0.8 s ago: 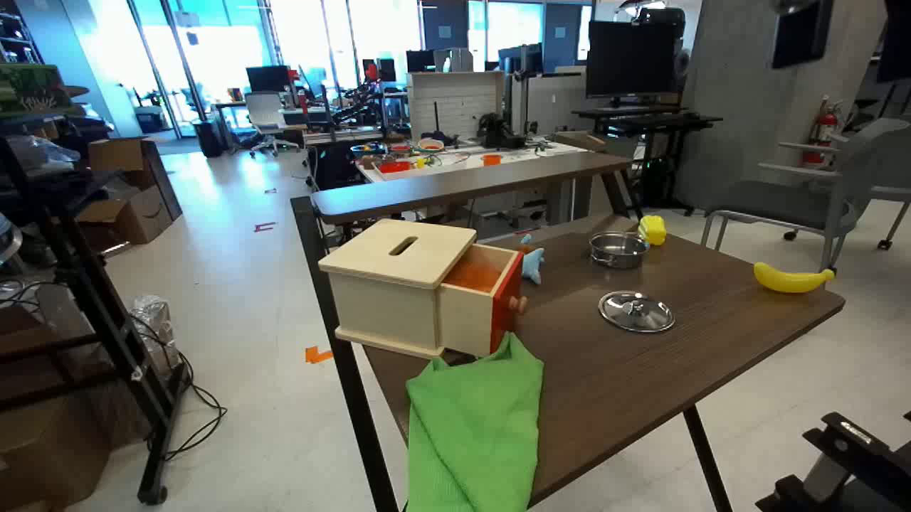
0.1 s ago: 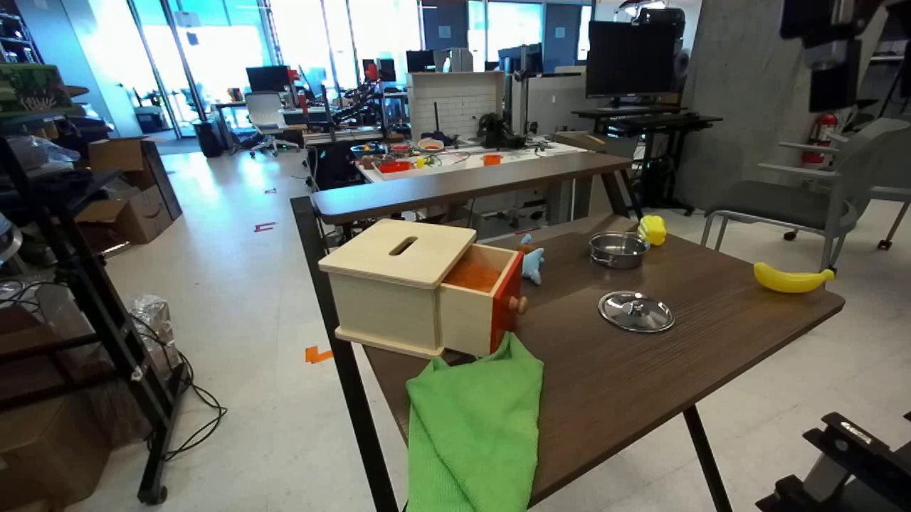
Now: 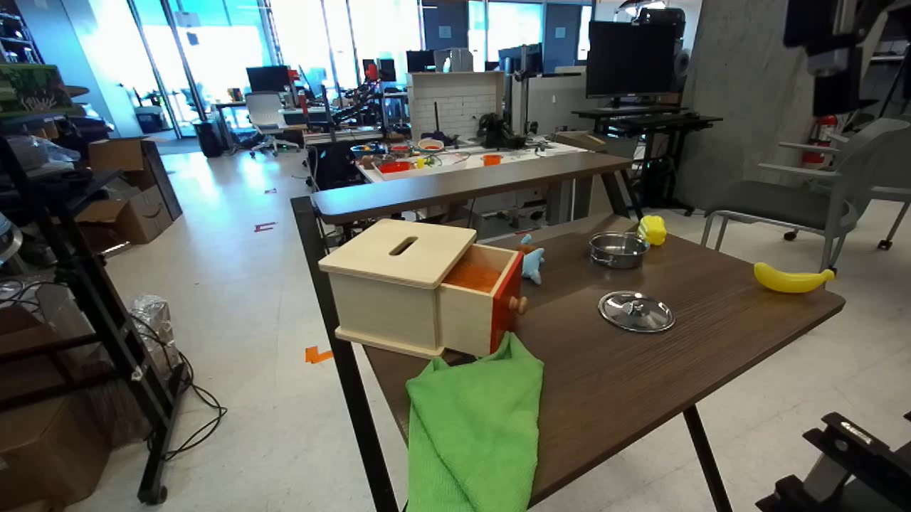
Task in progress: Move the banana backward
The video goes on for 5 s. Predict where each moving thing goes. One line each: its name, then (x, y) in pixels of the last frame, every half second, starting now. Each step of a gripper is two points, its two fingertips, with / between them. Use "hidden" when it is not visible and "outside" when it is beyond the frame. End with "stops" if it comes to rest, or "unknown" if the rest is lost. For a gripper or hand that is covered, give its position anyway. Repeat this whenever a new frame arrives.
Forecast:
gripper: outside/(837, 114) outside/(845, 145) (894, 165)/(819, 191) (859, 202)/(780, 215) (817, 221)/(742, 219) (770, 252)/(704, 235) (738, 268)/(683, 240) (735, 266)/(683, 237) (741, 274)/(691, 244) (756, 284)/(707, 253) (776, 293)/(738, 266)

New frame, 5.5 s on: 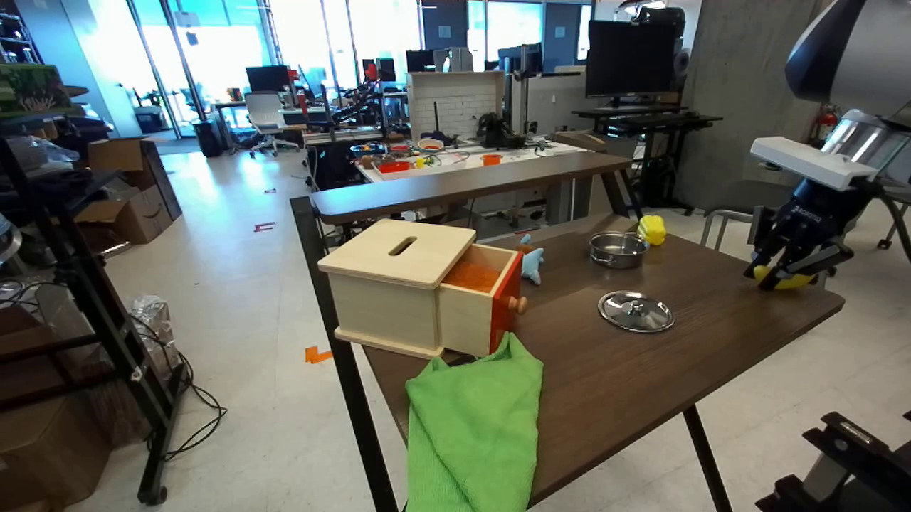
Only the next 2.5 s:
yellow toy banana: (784, 279) (727, 257) (668, 252) (608, 247) (590, 261) (587, 272)
gripper: (764, 289)/(750, 278) (715, 272)/(701, 263) (620, 216)/(606, 207) (588, 248)/(574, 239) (579, 285)/(566, 277) (577, 288)/(551, 274)

